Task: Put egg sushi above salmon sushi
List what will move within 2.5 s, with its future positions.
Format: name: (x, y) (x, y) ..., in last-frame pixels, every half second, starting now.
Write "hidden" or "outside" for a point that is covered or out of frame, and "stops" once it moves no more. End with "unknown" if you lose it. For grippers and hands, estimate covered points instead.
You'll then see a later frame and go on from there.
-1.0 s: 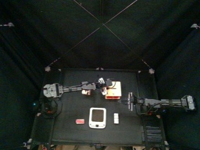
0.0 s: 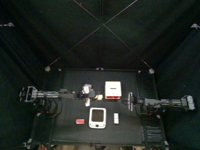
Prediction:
yellow egg sushi: (98, 97) (89, 107) (84, 109) (81, 109) stops
robot's left gripper: (96, 98) (86, 107) (81, 108) (80, 109) stops

